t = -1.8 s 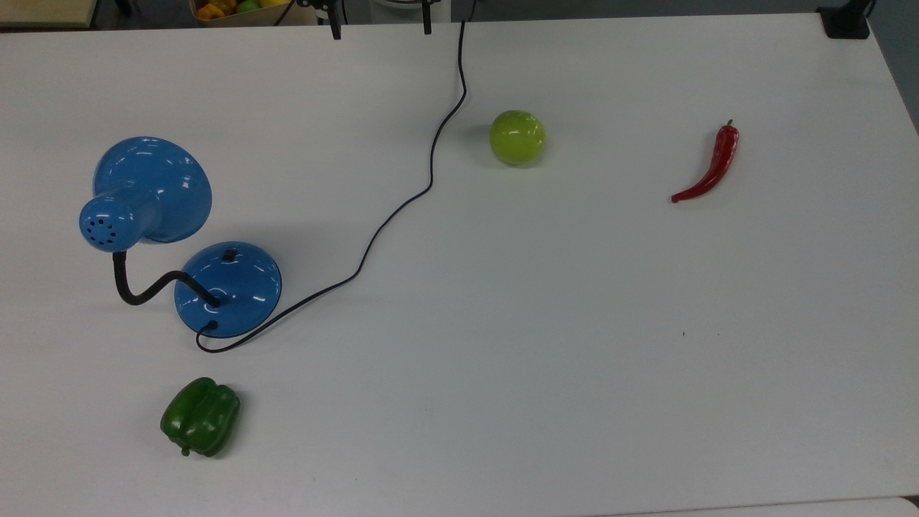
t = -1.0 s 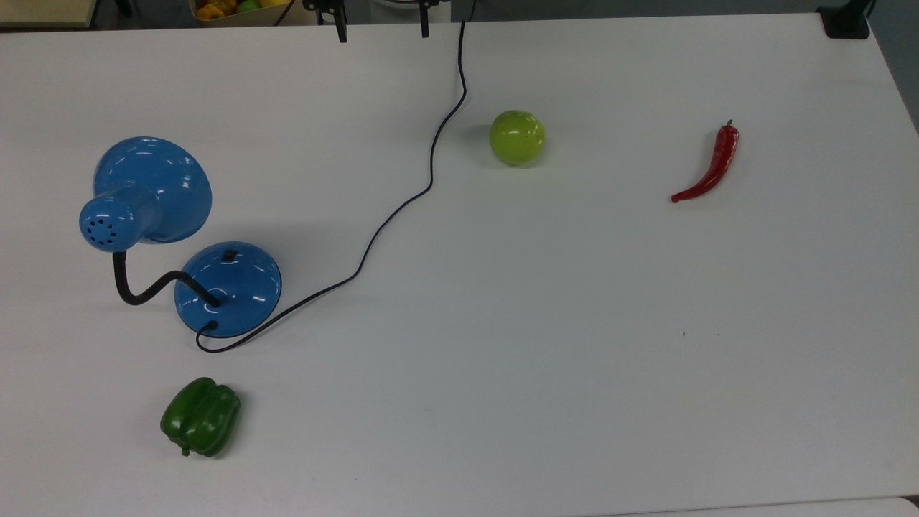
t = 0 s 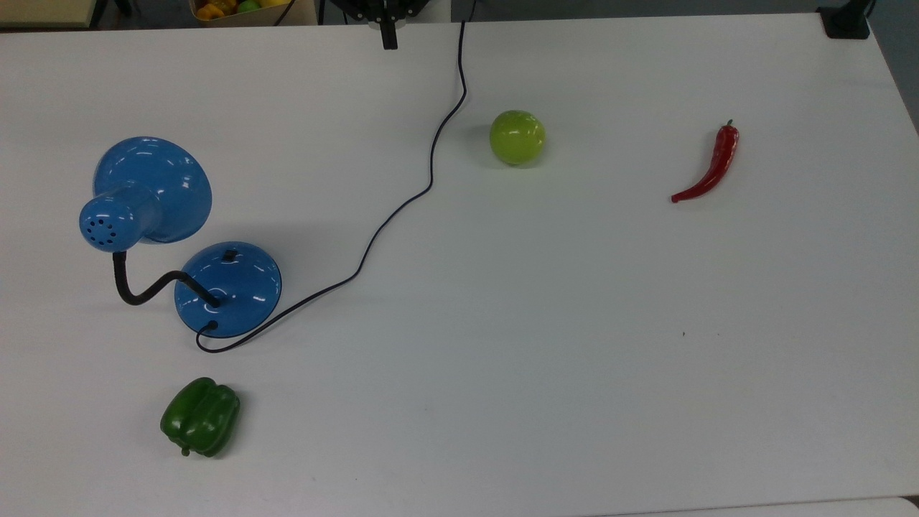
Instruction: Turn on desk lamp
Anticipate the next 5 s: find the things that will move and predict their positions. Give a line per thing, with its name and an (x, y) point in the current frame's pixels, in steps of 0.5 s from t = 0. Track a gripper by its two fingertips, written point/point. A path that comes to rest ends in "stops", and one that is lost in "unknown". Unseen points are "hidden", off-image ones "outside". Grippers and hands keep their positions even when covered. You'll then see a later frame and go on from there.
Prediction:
gripper: (388, 44)/(388, 43) (333, 62)/(334, 62) (273, 125)/(274, 125) (244, 181)/(244, 181) (226, 220)/(227, 220) (216, 241)/(216, 241) (210, 252)/(210, 252) (213, 255)/(213, 255) (223, 257)/(224, 258) stops

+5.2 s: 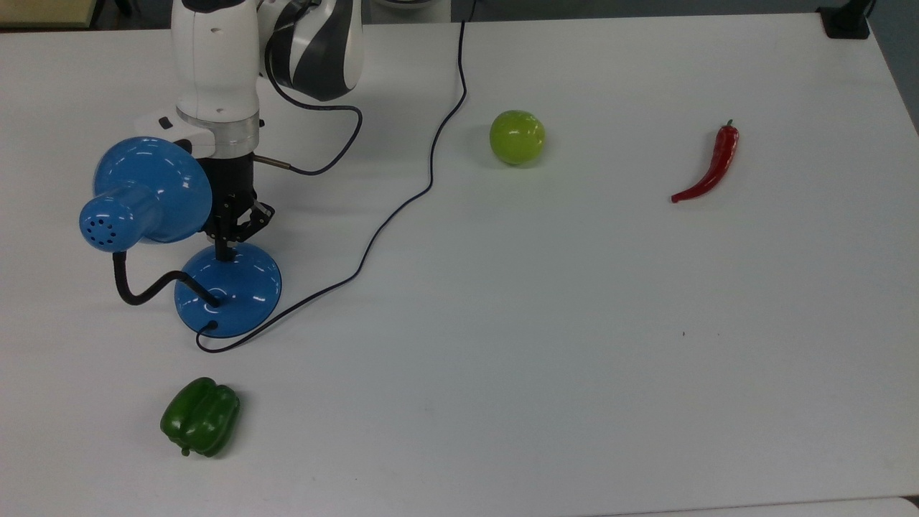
gripper: (225, 257)/(226, 257) (225, 257)/(226, 257) (225, 257)/(226, 257) (225, 257)/(225, 257) (223, 259)/(224, 259) (222, 259)/(223, 259) (232, 218)/(233, 218) (246, 140)/(274, 144) (259, 40)/(329, 41) outside (315, 10)/(394, 5)

